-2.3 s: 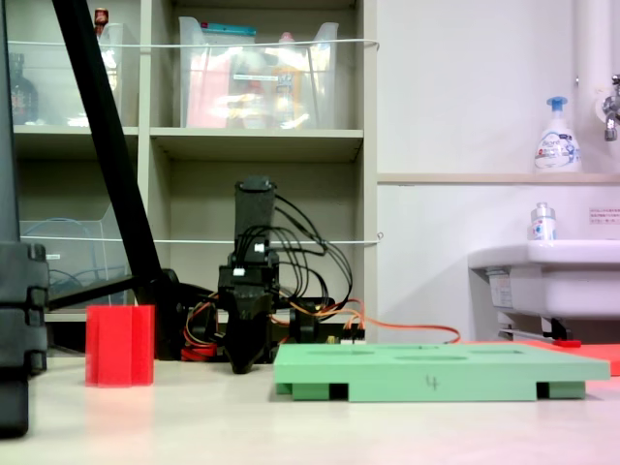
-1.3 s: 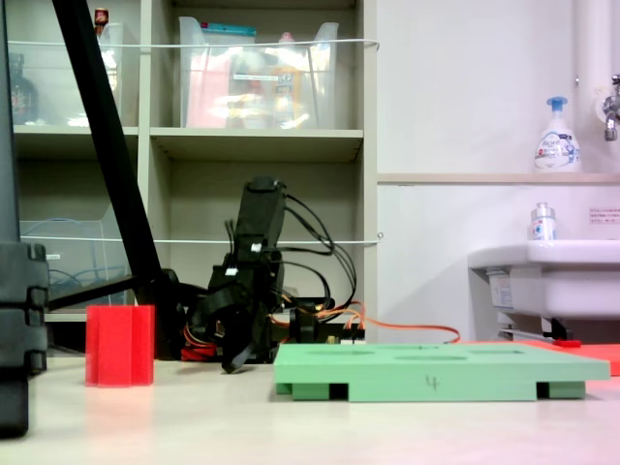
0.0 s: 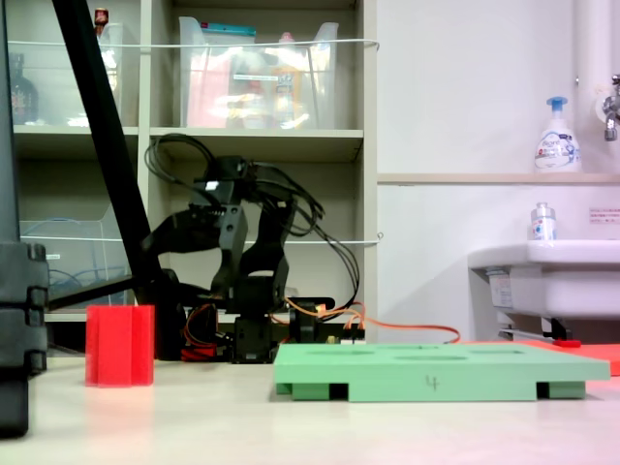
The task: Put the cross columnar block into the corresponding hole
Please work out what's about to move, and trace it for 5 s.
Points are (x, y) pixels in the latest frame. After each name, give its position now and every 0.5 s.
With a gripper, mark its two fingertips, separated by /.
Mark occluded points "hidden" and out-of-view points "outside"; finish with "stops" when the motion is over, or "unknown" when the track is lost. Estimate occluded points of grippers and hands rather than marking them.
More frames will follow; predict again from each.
red cross-shaped block: (120, 346) (120, 346) (120, 346) (120, 346) (120, 346) (120, 346) (120, 346) (118, 345) (116, 344) (107, 340) (101, 335)
gripper: (204, 312)/(229, 283) (201, 310)/(209, 281) (192, 313)/(205, 279) (188, 327)/(199, 297) (184, 338)/(193, 310) (182, 345)/(187, 322) (177, 347)/(179, 325) (176, 356)/(176, 336) (175, 362)/(175, 344) (164, 366)/(164, 346) (164, 360)/(163, 338)

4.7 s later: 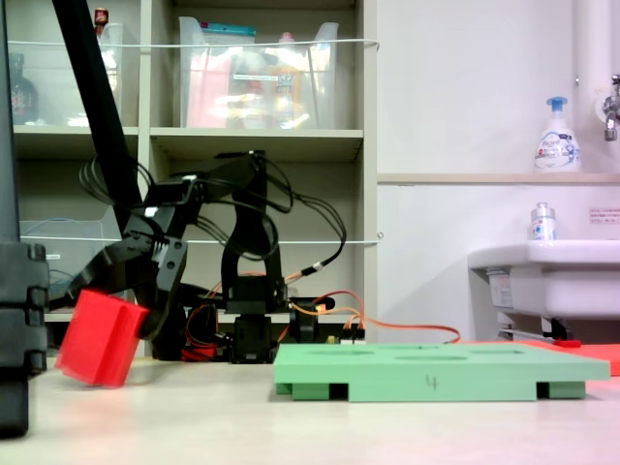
red cross-shaped block: (101, 338) (101, 333) (122, 316) (142, 299) (162, 257) (194, 234) (253, 233) (327, 235) (350, 273) (363, 271) (383, 276)
gripper: (164, 365)/(163, 345) (166, 351)/(166, 329) (174, 324)/(177, 297) (184, 315)/(197, 287) (196, 295)/(220, 263) (211, 266)/(246, 226) (258, 262)/(306, 221) (309, 262)/(367, 225) (320, 287)/(382, 259) (327, 283)/(390, 257) (346, 282)/(409, 257)

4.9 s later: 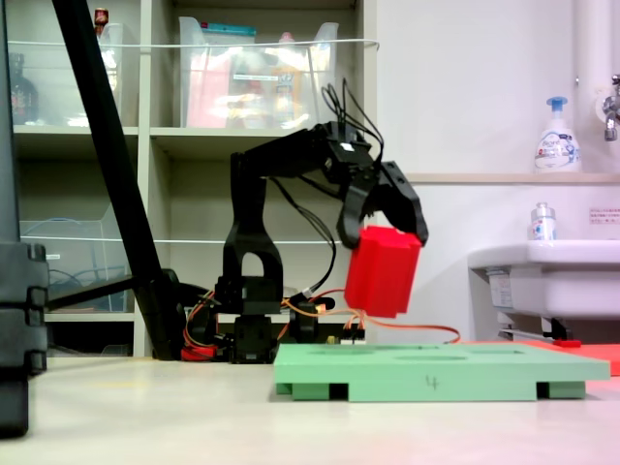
red cross-shaped block: (383, 271) (384, 297) (395, 294) (407, 298) (416, 303) (416, 306) (416, 310) (417, 312) (415, 310) (413, 307) (404, 300)
gripper: (342, 282)/(405, 257) (343, 301)/(406, 281) (350, 303)/(413, 282) (362, 304)/(424, 280) (374, 311)/(436, 289) (364, 310)/(426, 293) (360, 310)/(420, 297) (362, 316)/(421, 306) (367, 322)/(424, 314) (357, 311)/(413, 304) (349, 300)/(405, 291)

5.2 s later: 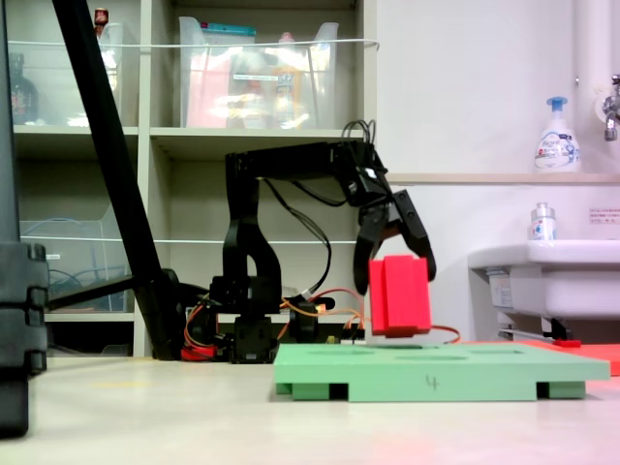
red cross-shaped block: (400, 296) (403, 305) (406, 309) (408, 310) (403, 306) (399, 298) (403, 310) (407, 321) (408, 329) (410, 339) (409, 341)
gripper: (348, 300)/(405, 292) (348, 309)/(406, 301) (356, 315)/(413, 306) (349, 322)/(408, 312) (348, 310)/(406, 297) (346, 303)/(403, 290) (349, 314)/(407, 302) (355, 322)/(413, 309) (355, 330)/(414, 318) (353, 346)/(413, 336) (334, 352)/(411, 337)

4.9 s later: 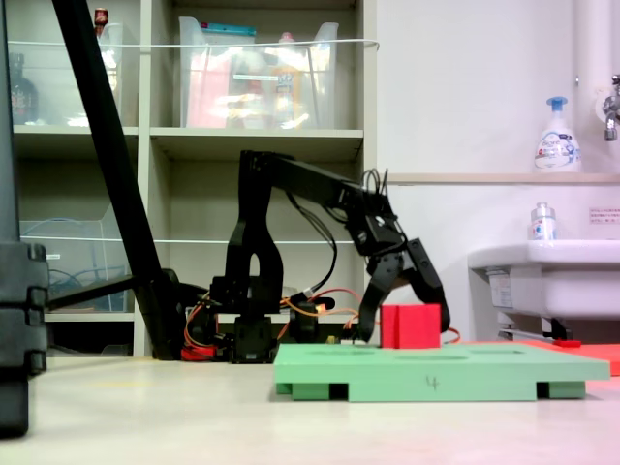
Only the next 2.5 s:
gripper: (348, 351)/(416, 338) (331, 323)/(415, 297) (295, 279)/(338, 225) (246, 391)/(242, 350) (252, 410)/(247, 375) (256, 413)/(254, 383)

